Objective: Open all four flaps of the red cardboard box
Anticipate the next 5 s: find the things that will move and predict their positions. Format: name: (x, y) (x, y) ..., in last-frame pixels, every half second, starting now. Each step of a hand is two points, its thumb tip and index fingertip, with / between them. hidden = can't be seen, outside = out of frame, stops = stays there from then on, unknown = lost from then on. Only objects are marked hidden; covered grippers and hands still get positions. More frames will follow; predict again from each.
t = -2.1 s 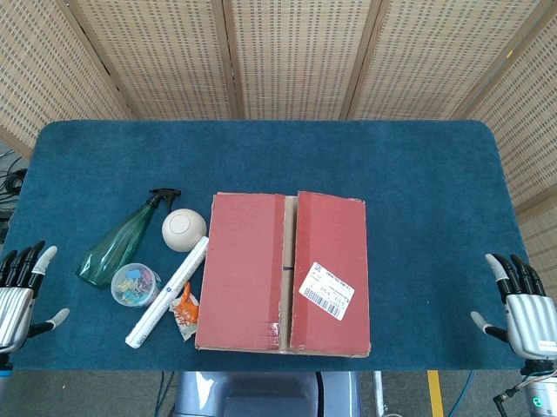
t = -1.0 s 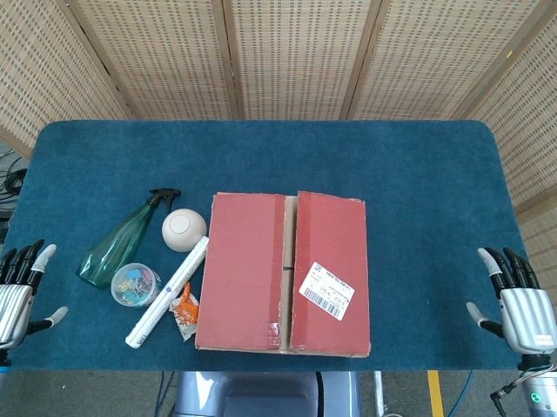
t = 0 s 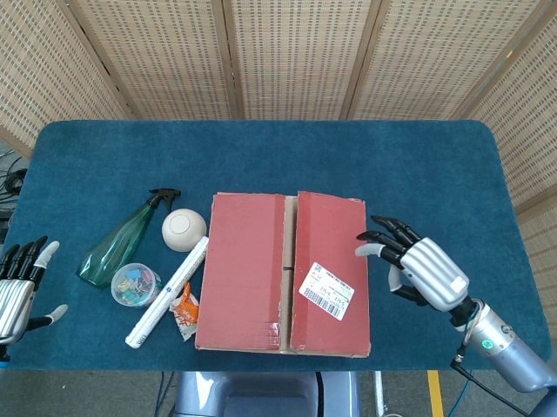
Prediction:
red cardboard box: (285, 275) (285, 275) (285, 275) (285, 275) (285, 275) (286, 274) (286, 273) (285, 272) (285, 272) (297, 273) (313, 275)
left robot hand: (66, 306)/(58, 242) (67, 306)/(59, 242) (69, 306)/(61, 242) (68, 308)/(60, 244) (70, 308)/(62, 245) (71, 308)/(64, 243) (73, 306)/(66, 242) (75, 306)/(68, 241) (76, 305)/(69, 241) (75, 306)/(68, 242) (80, 306)/(75, 242)
right robot hand: (394, 266)/(356, 253) (342, 277)/(307, 272) (309, 278)/(280, 277) (298, 281)/(272, 281) (305, 279)/(282, 279) (313, 276)/(295, 279) (326, 269)/(309, 272) (344, 255)/(327, 255) (366, 242)/(351, 240) (393, 230)/(379, 225) (425, 223)/(410, 220)

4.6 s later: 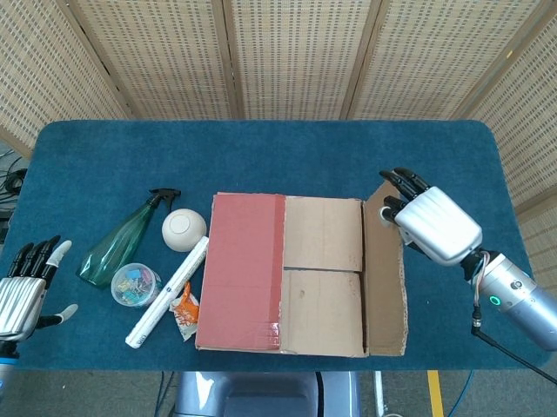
red cardboard box: (301, 273) (316, 276) (305, 276) (300, 276) stops
left robot hand: (77, 306)/(71, 242) (81, 306)/(76, 242) (85, 304)/(83, 240) (101, 294)/(110, 231) (146, 297)/(175, 244) (198, 303)/(249, 262) (243, 288)/(280, 284) (268, 286)/(296, 284) (278, 283)/(296, 284) (274, 279)/(282, 280) (262, 271)/(270, 271)
right robot hand: (402, 228)/(387, 223) (430, 221)/(416, 220) (444, 218)/(426, 213) (451, 229)/(435, 200) (462, 240)/(449, 204) (475, 249)/(463, 213) (477, 250)/(465, 214) (481, 250)/(470, 214) (486, 250)/(476, 214) (488, 249)/(479, 213) (484, 247)/(475, 211)

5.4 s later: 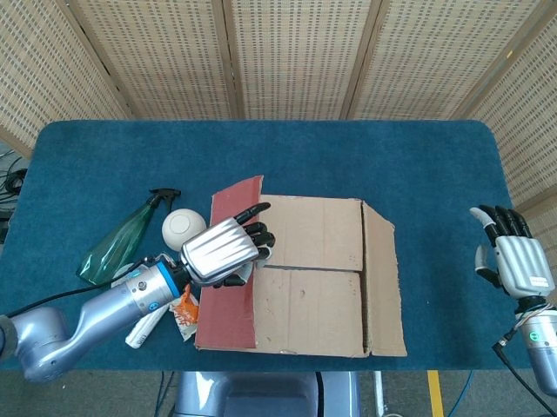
red cardboard box: (299, 272) (299, 271) (293, 269) (275, 270) (277, 275) stops
left robot hand: (251, 265)/(259, 266) (227, 266)/(238, 265) (185, 263)/(200, 260) (148, 269)/(162, 265) (128, 274)/(142, 258) (158, 284)/(173, 221) (191, 268)/(195, 203) (224, 269)/(231, 209) (238, 267)/(243, 209) (244, 266)/(248, 207) (247, 266)/(251, 208)
right robot hand: (480, 246)/(471, 209) (476, 245)/(466, 208) (468, 242)/(457, 207) (460, 243)/(449, 207) (458, 246)/(448, 208) (449, 253)/(446, 211) (446, 256)/(444, 214) (451, 257)/(449, 214) (449, 258)/(448, 215) (449, 258)/(449, 215) (452, 257)/(454, 214)

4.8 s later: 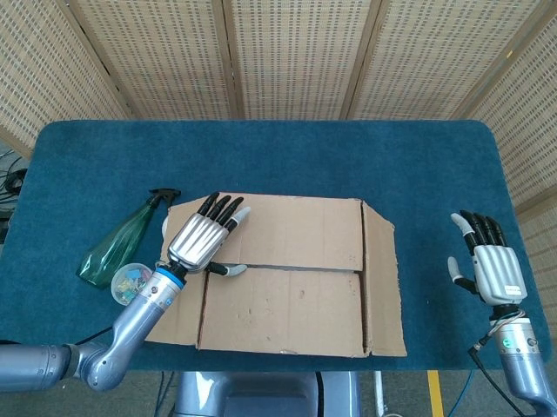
red cardboard box: (277, 275) (277, 275) (277, 275) (277, 275) (277, 273) (279, 262) (279, 251) (278, 261) (278, 265) stops
left robot hand: (246, 267)/(250, 208) (248, 264)/(253, 206) (249, 257)/(253, 199) (241, 235)/(244, 172) (244, 201)/(244, 137) (242, 177)/(239, 116) (237, 160)/(229, 100) (236, 185)/(230, 135) (230, 224)/(227, 191) (230, 255)/(230, 230) (235, 278)/(235, 256)
right robot hand: (451, 257)/(453, 215) (455, 257)/(457, 213) (457, 256)/(461, 212) (458, 256)/(461, 213) (463, 257)/(468, 213) (469, 258)/(474, 214) (471, 259)/(476, 215) (466, 260)/(471, 216) (464, 262)/(469, 218) (467, 263)/(472, 220) (471, 264)/(477, 221)

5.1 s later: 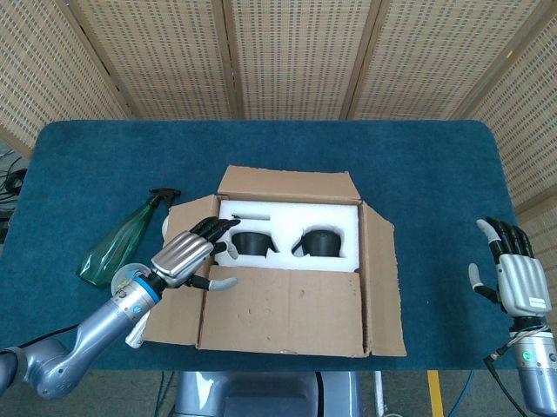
red cardboard box: (278, 266) (278, 266) (278, 266) (278, 266) (278, 266) (278, 267) (278, 278) (278, 292) stops
left robot hand: (237, 281)/(236, 258) (248, 288)/(244, 262) (252, 295)/(245, 267) (245, 291)/(245, 267) (238, 292)/(247, 273) (228, 305)/(251, 301) (201, 345)/(236, 361) (178, 385)/(214, 409) (176, 361)/(211, 357) (153, 305)/(164, 275) (105, 293)/(96, 259)

